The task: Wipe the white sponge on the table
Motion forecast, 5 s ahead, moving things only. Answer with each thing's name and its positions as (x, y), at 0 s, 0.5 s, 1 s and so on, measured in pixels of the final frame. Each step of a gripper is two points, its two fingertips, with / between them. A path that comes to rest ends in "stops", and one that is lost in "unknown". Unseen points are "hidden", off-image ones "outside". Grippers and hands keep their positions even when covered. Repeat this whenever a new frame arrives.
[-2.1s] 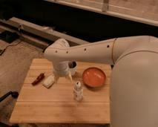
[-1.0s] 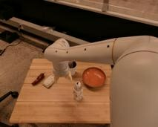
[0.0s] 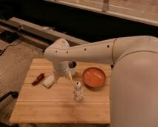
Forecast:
white sponge: (49, 82) (49, 82) (49, 82) (49, 82) (49, 82) (49, 82) (49, 82) (49, 81) (49, 81) (48, 81) (43, 86)
robot's right gripper: (56, 84)/(71, 83) (55, 84)/(71, 82) (46, 81)/(61, 79) (37, 80)/(51, 78) (39, 81)/(52, 81) (41, 81)/(53, 81) (42, 81)/(54, 81) (43, 82)/(55, 82) (44, 83)/(54, 83) (47, 83)/(49, 83) (43, 88)/(44, 88)

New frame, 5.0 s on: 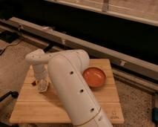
white sponge: (43, 86) (42, 91) (42, 91) stops
robot's right gripper: (43, 88)/(44, 88) (42, 93)/(43, 93) (43, 93)/(44, 93) (45, 93)/(46, 93) (46, 93)/(47, 93) stops

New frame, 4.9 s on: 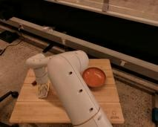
white sponge: (43, 91) (43, 91) (43, 91) (43, 91) (43, 91) (43, 91) (42, 91) (40, 91) (39, 92) (41, 93) (42, 93)
robot's right gripper: (46, 93)/(47, 93) (46, 93)/(47, 93) (46, 93)/(47, 93) (46, 93)/(47, 93) (43, 94)/(51, 92) (39, 95)/(55, 90) (42, 95)/(53, 92) (41, 91)/(43, 91) (39, 91)/(40, 91) (40, 93)/(41, 92) (44, 93)/(45, 92)

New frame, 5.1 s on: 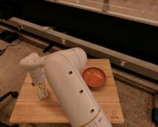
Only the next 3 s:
white sponge: (43, 93) (45, 93) (48, 91) (51, 89) (53, 89) stops
robot's right gripper: (44, 93)/(45, 92) (46, 92)/(47, 92) (50, 91)/(51, 91) (53, 90)/(54, 90) (55, 90)/(56, 89) (55, 90)/(58, 89) (51, 91)/(61, 87)

